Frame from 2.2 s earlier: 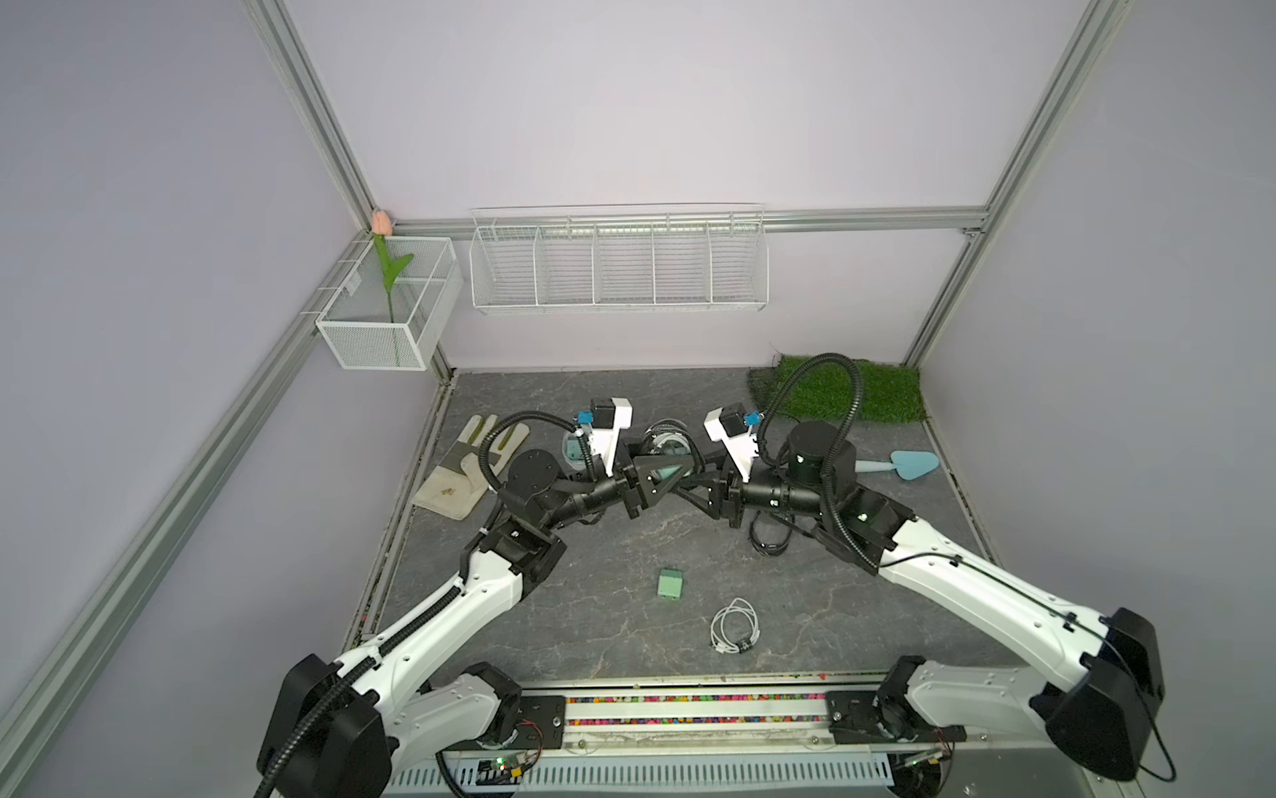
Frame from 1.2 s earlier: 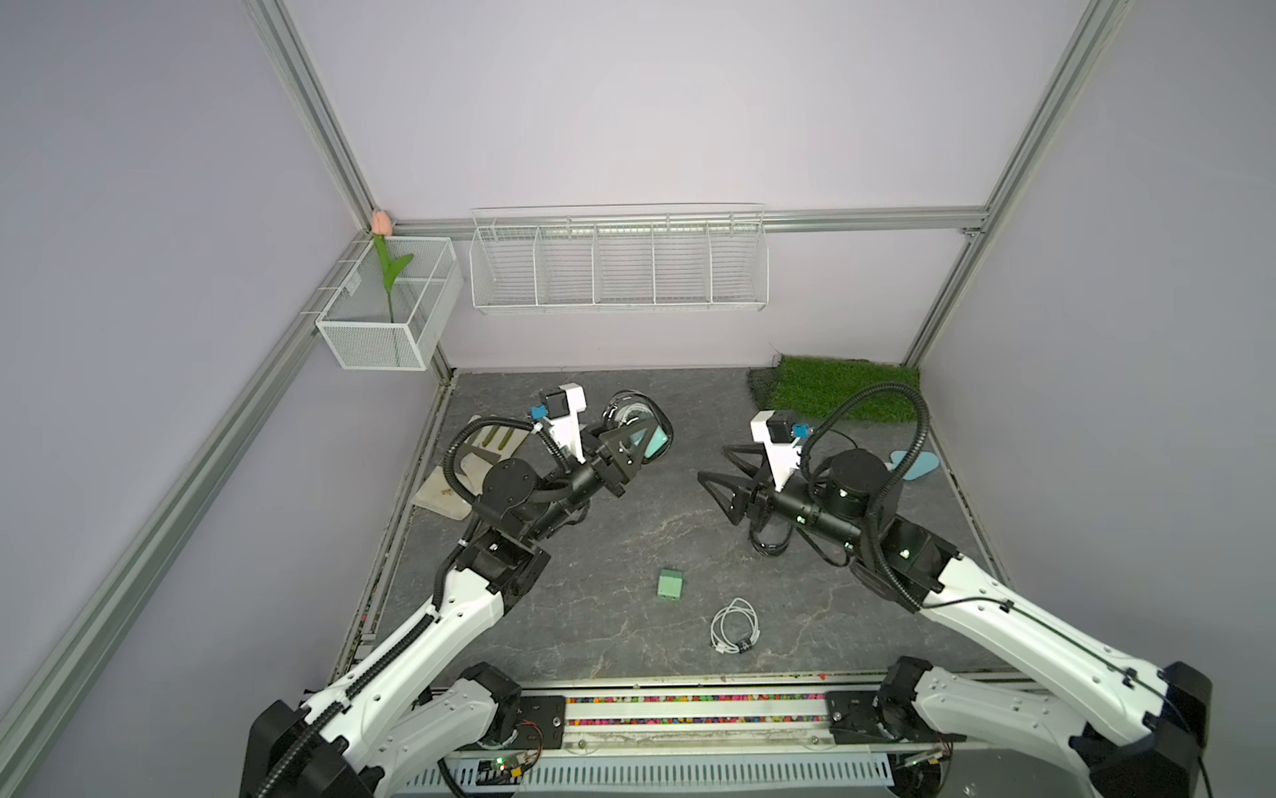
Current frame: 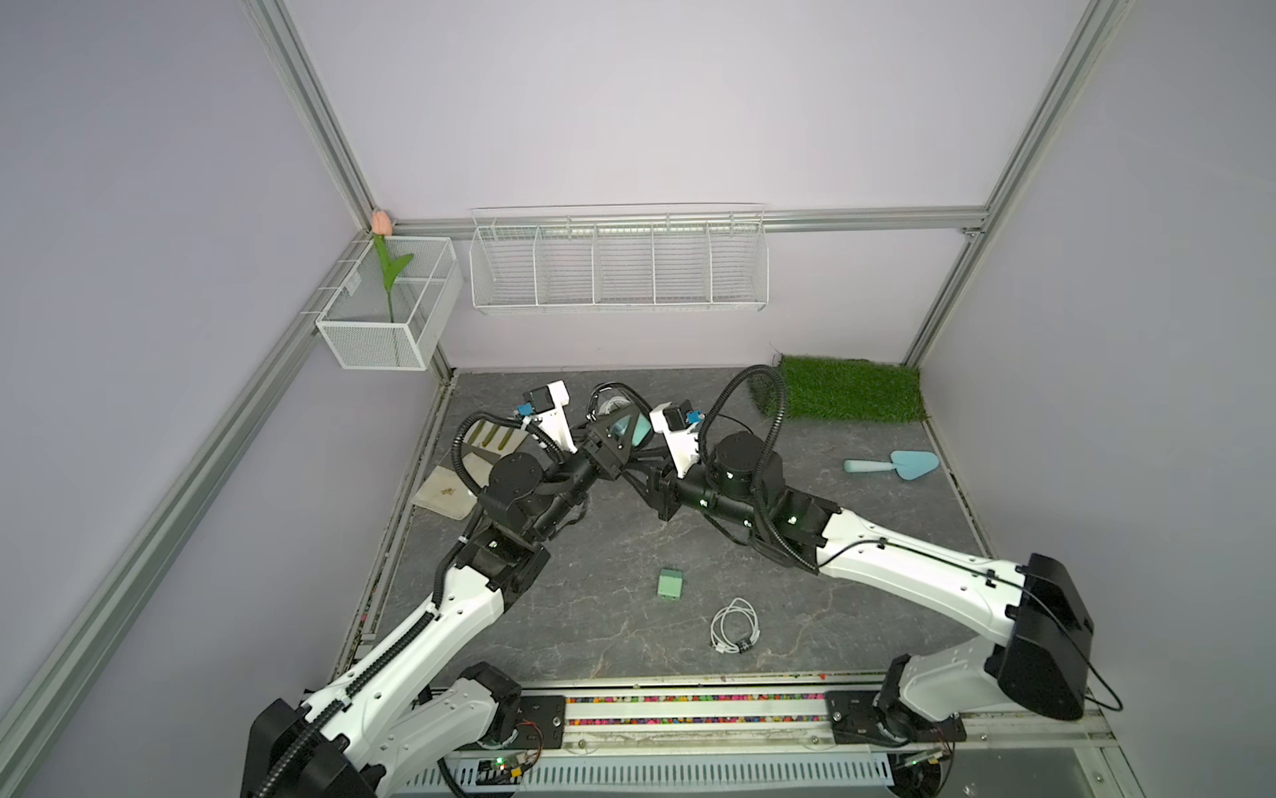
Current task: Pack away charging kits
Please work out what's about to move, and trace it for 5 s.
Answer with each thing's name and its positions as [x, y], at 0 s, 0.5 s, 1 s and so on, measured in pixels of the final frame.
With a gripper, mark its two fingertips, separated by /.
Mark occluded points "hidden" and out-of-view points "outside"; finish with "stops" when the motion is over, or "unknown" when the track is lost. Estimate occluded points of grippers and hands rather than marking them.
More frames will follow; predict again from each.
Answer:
black-rimmed clear pouch with teal charger: [620, 417] [620, 413] [618, 411] [620, 419] [634, 429] [649, 428] [660, 424] [672, 420] [672, 420] [670, 421] [690, 441]
robot's left gripper: [625, 410]/[634, 409] [627, 406]/[636, 405] [621, 404]/[631, 403] [618, 412]/[628, 411] [635, 420]/[645, 421] [658, 430]/[668, 435] [674, 432]/[684, 441] [682, 419]/[689, 432] [678, 395]/[684, 404] [680, 420]/[686, 429] [699, 443]/[704, 455]
robot's right gripper: [616, 466]/[626, 458] [615, 460]/[622, 453] [614, 456]/[621, 450] [624, 457]/[625, 456] [661, 459]/[662, 458] [685, 458]/[686, 456] [703, 459]/[704, 457] [701, 446]/[702, 445] [699, 422]/[700, 421] [704, 413]/[705, 411] [718, 415]/[719, 413]

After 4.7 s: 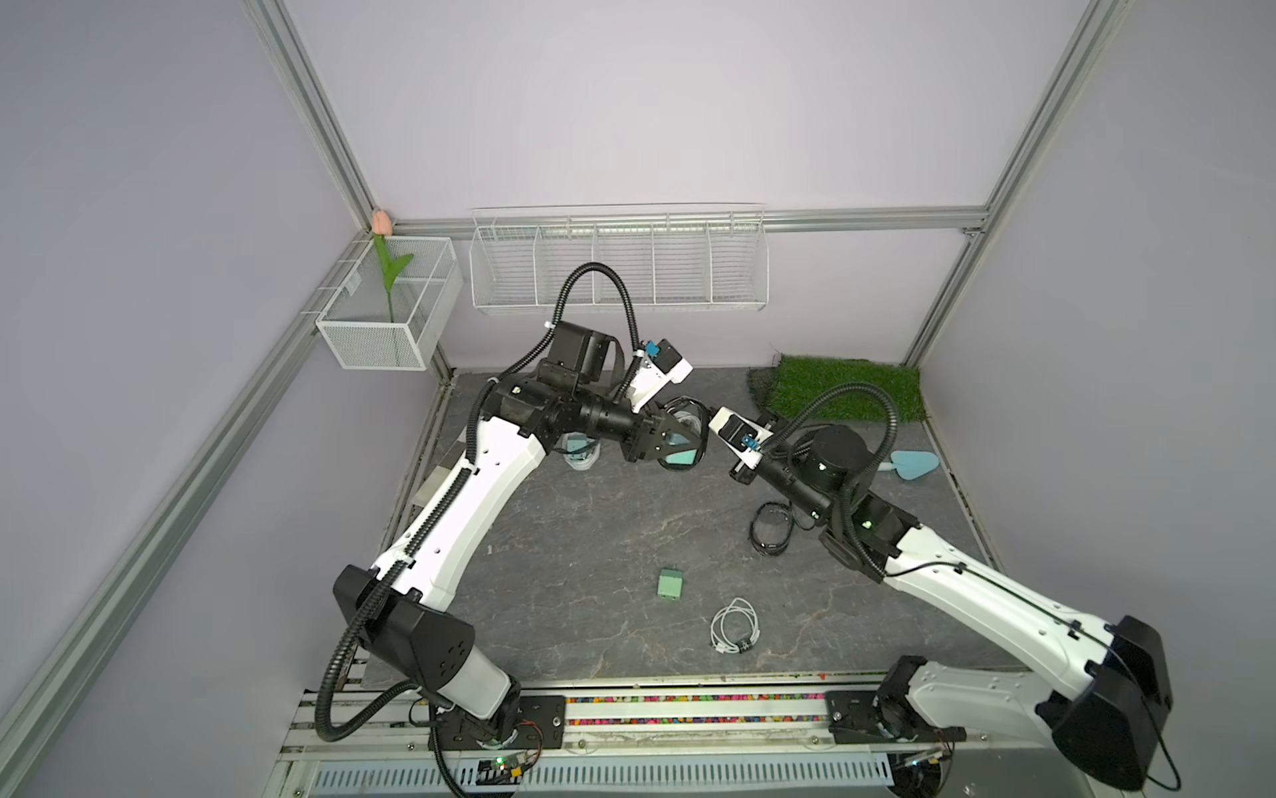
black-rimmed clear pouch with teal charger: [682, 433] [696, 447] [716, 417] [714, 376] [707, 351] [699, 338] [697, 329] [696, 324] [677, 314] [653, 302] [645, 302]
robot's left gripper: [692, 434]/[698, 444] [706, 450]/[709, 464] [687, 432]/[699, 456] [681, 391]/[701, 428] [692, 334]/[710, 372] [702, 330]/[709, 372] [705, 327]/[710, 361] [704, 336]/[705, 346] [673, 336]/[671, 344] [665, 333]/[662, 335] [641, 303]/[648, 307]
robot's right gripper: [710, 410]/[711, 409] [721, 420]/[722, 419] [737, 395]/[738, 393] [744, 354]/[746, 353] [737, 335]/[739, 333] [731, 317]/[732, 317] [729, 309]/[731, 309] [732, 307]/[734, 306] [750, 350]/[752, 349] [713, 368]/[748, 337] [706, 372]/[753, 331]

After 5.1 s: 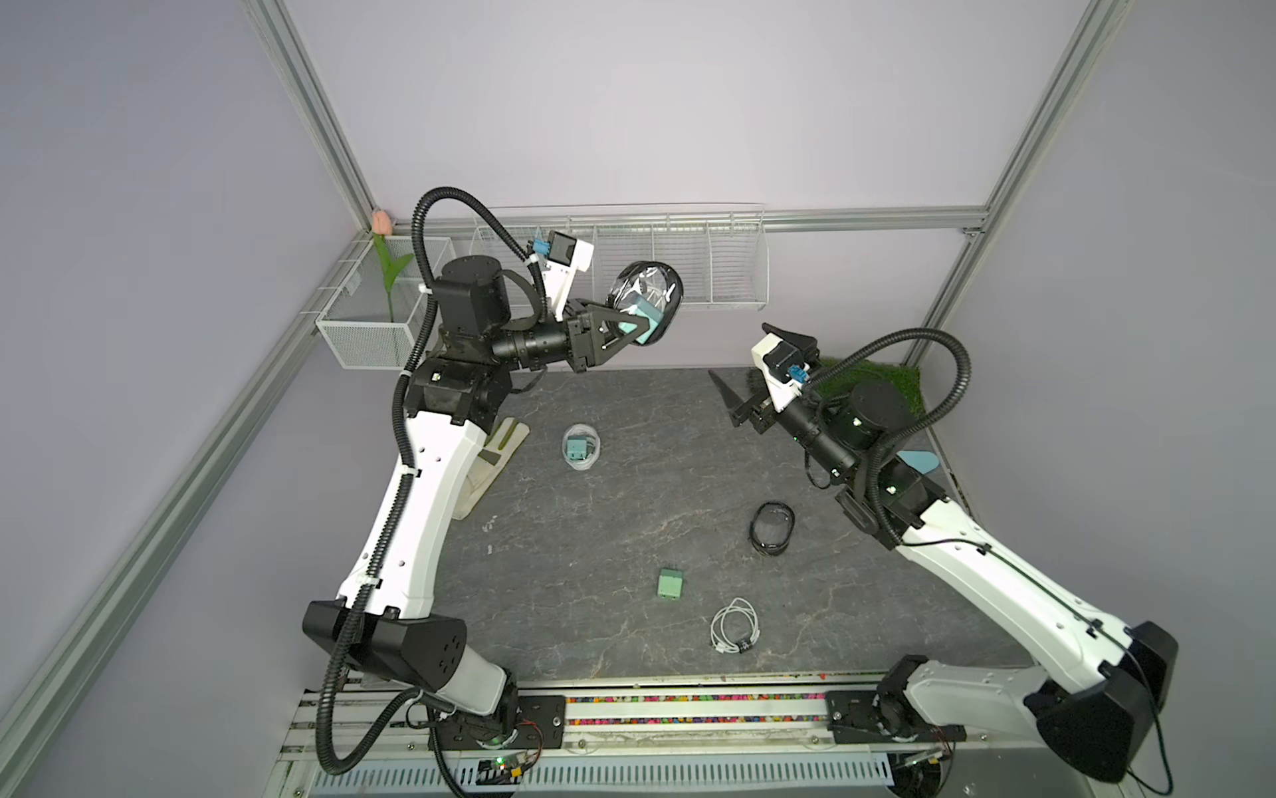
black-rimmed clear pouch with teal charger: [644, 303] [688, 369] [692, 373] [689, 373] [687, 379] [687, 405] [691, 430] [697, 448] [700, 461] [693, 460] [648, 407]
robot's left gripper: [640, 319]/[647, 325] [676, 382]/[683, 391] [678, 386]/[685, 398] [675, 385]/[683, 397] [676, 387]/[683, 399] [673, 419]/[680, 432] [677, 440]/[681, 454] [681, 455]/[684, 471] [706, 474]/[707, 489] [699, 479]/[699, 494] [642, 422]/[654, 425]
robot's right gripper: [710, 371]/[761, 328] [714, 392]/[748, 351] [701, 397]/[720, 370] [707, 380]/[717, 367] [712, 373]/[713, 371] [718, 377]/[719, 375] [729, 399]/[730, 397] [734, 421]/[734, 419] [739, 439]/[739, 437] [729, 444]/[729, 442] [731, 427]/[752, 360]

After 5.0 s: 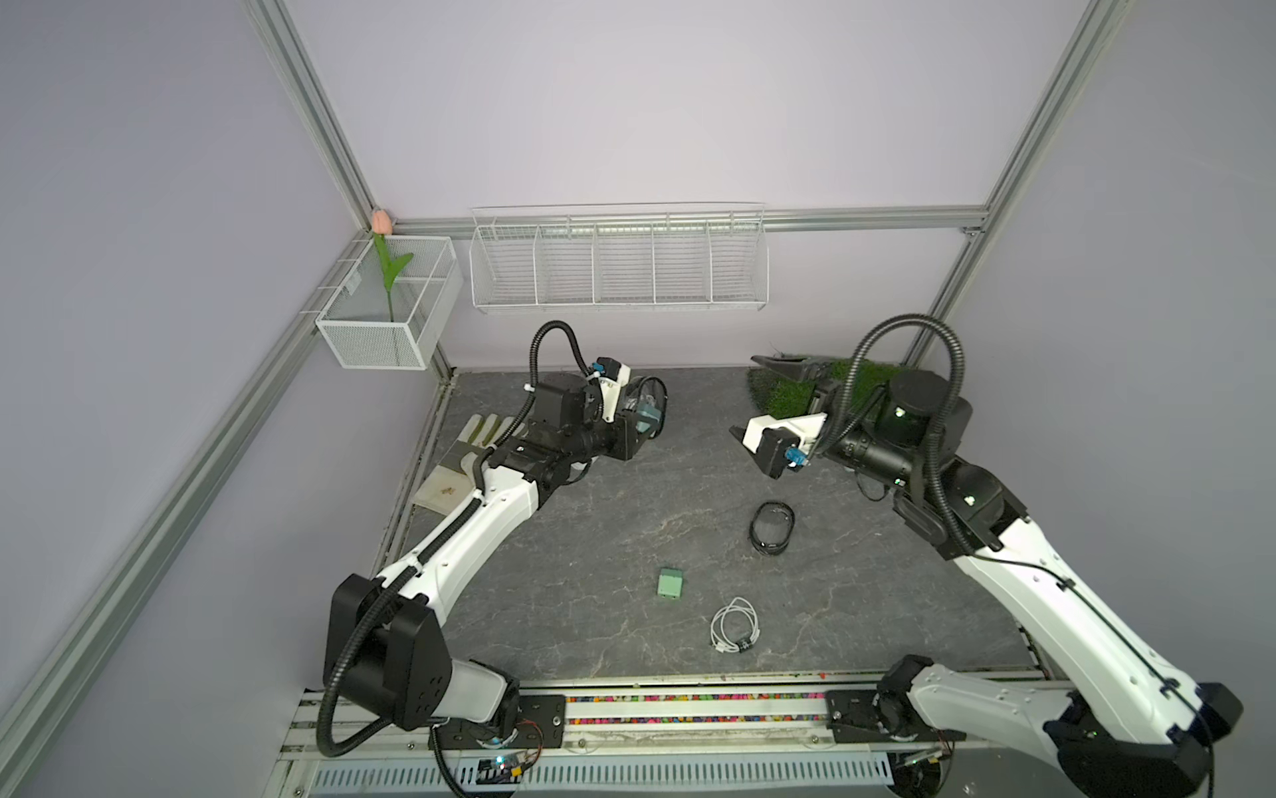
black-rimmed clear pouch with teal charger: [648, 407] [660, 417] [650, 459] [640, 469] stops
black-rimmed clear pouch: [772, 527] [772, 527] [772, 527] [772, 527] [772, 527] [772, 527] [772, 527] [772, 527] [772, 527] [734, 512] [695, 512]
robot's left gripper: [642, 422]/[654, 425] [665, 432]/[673, 427] [655, 475]/[665, 468] [618, 485]/[651, 464] [560, 475]/[604, 452] [654, 474]/[703, 481] [759, 500]/[798, 521] [763, 517]/[788, 536] [771, 524]/[774, 525] [731, 493]/[734, 494] [687, 499]/[689, 500]
robot's right gripper: [731, 426]/[752, 360] [814, 384]/[874, 350] [848, 463]/[897, 467] [860, 476]/[911, 488] [836, 462]/[889, 476] [842, 497]/[891, 516] [902, 529]/[941, 567] [899, 525]/[934, 563] [890, 520]/[926, 559] [793, 509]/[833, 531] [708, 492]/[743, 501]

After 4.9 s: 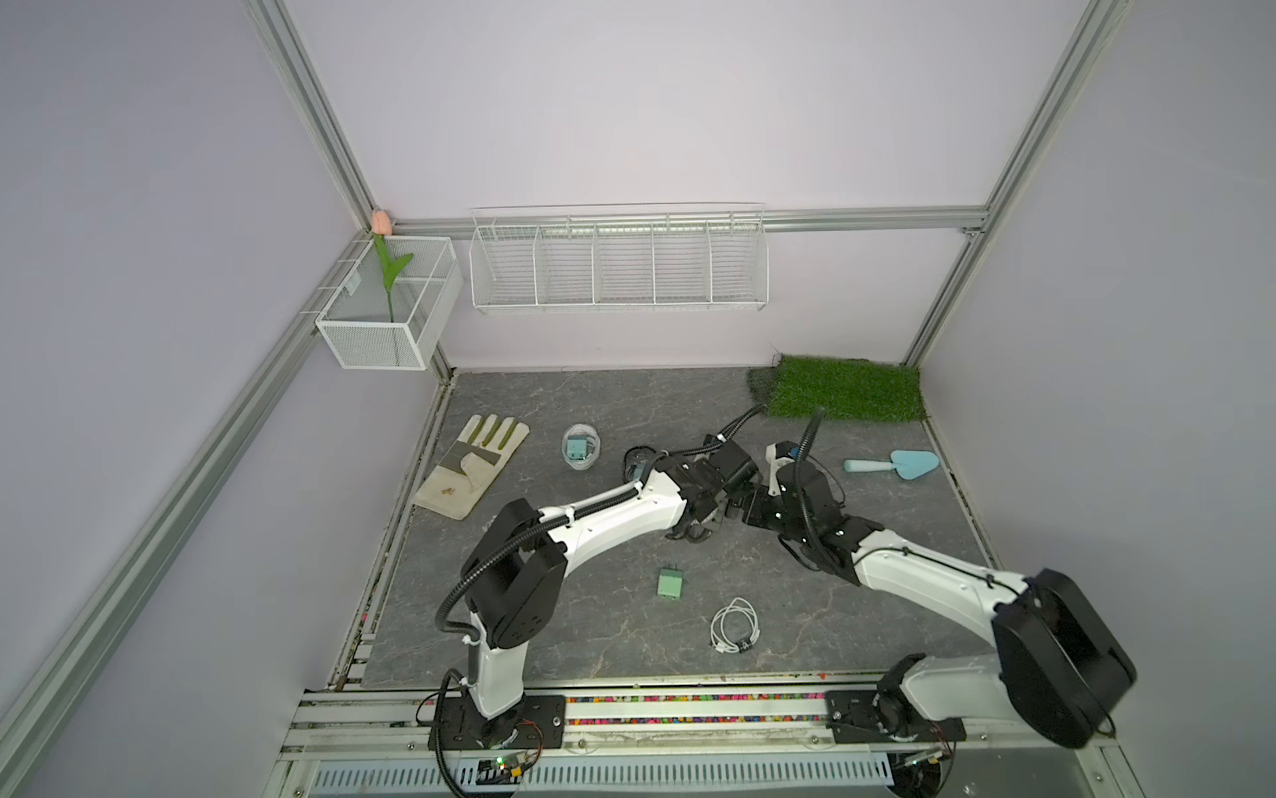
black-rimmed clear pouch: [700, 513] [678, 507] [670, 512] [663, 519] [657, 525] [656, 525] [654, 525] [652, 525] [651, 523] [650, 523] [658, 535]
coiled white cable: [734, 626] [734, 626] [734, 626] [734, 626] [734, 626] [734, 626] [734, 626] [734, 626] [731, 620] [724, 610] [698, 579]
robot's left gripper: [692, 503]/[694, 504] [666, 491]/[668, 491] [627, 499]/[629, 499] [624, 507]/[626, 507] [627, 517]/[630, 517] [632, 515]/[634, 515] [630, 515]/[633, 515] [629, 514]/[631, 514] [627, 513]/[630, 513] [627, 513]/[630, 513] [638, 521]/[640, 521]
robot's right gripper: [718, 490]/[756, 499] [692, 488]/[714, 494] [687, 496]/[688, 496] [681, 502]/[701, 504] [674, 505]/[718, 508] [740, 594]/[792, 617] [743, 625]/[778, 649] [731, 635]/[756, 655] [731, 636]/[747, 649] [727, 627]/[737, 633] [713, 580]/[721, 582]

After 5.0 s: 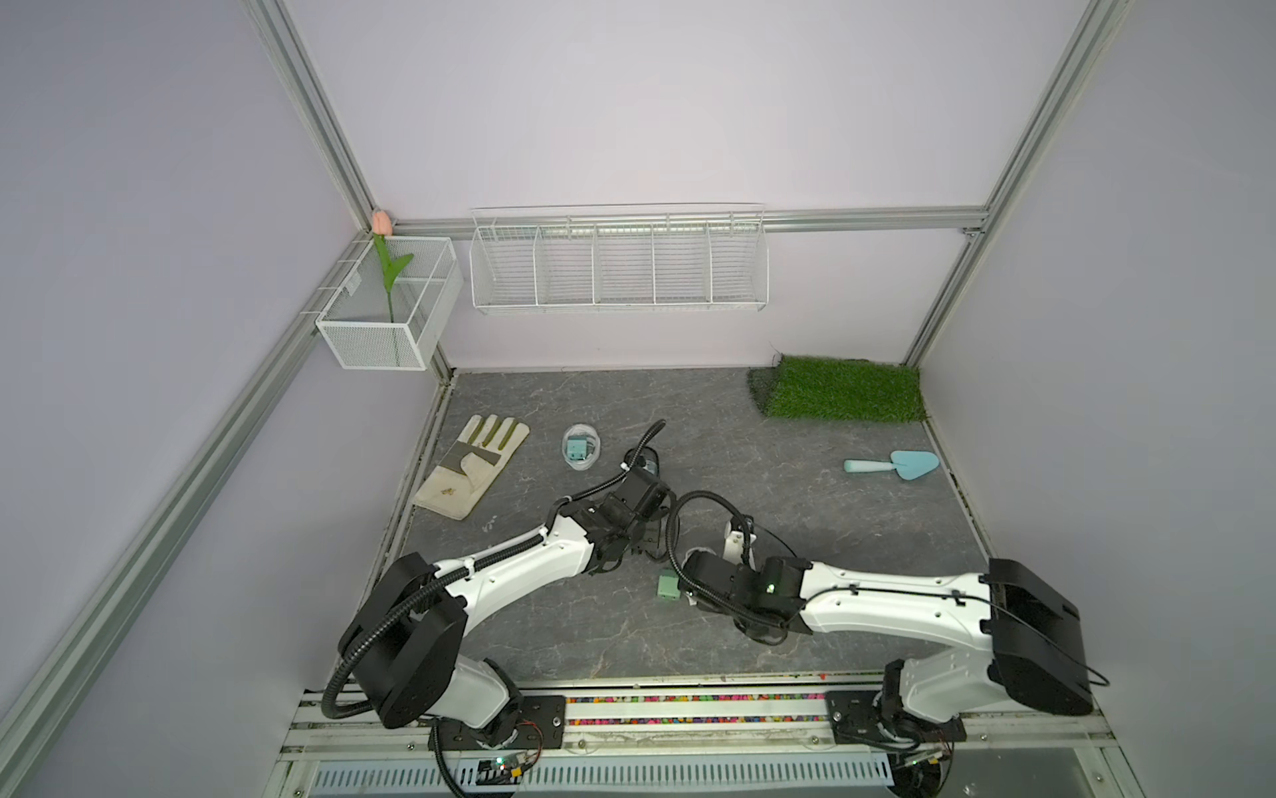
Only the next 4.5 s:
coiled white cable: [698, 579] [684, 553] [680, 545] [683, 550] [689, 546] [688, 538] [689, 539] [688, 539] [688, 541] [697, 549]
robot's left gripper: [638, 521]/[640, 521] [651, 522]/[653, 523] [664, 524]/[666, 525] [669, 536]/[671, 536] [674, 535]/[676, 536] [678, 533]/[680, 533] [686, 540]/[688, 541] stops
robot's right gripper: [713, 580]/[721, 582] [691, 540]/[699, 540] [691, 538]/[698, 537] [694, 543]/[700, 543] [692, 544]/[698, 545] [691, 527]/[697, 529] [701, 530]/[708, 531] [698, 525]/[703, 526] [697, 529]/[702, 530] [697, 528]/[714, 531]

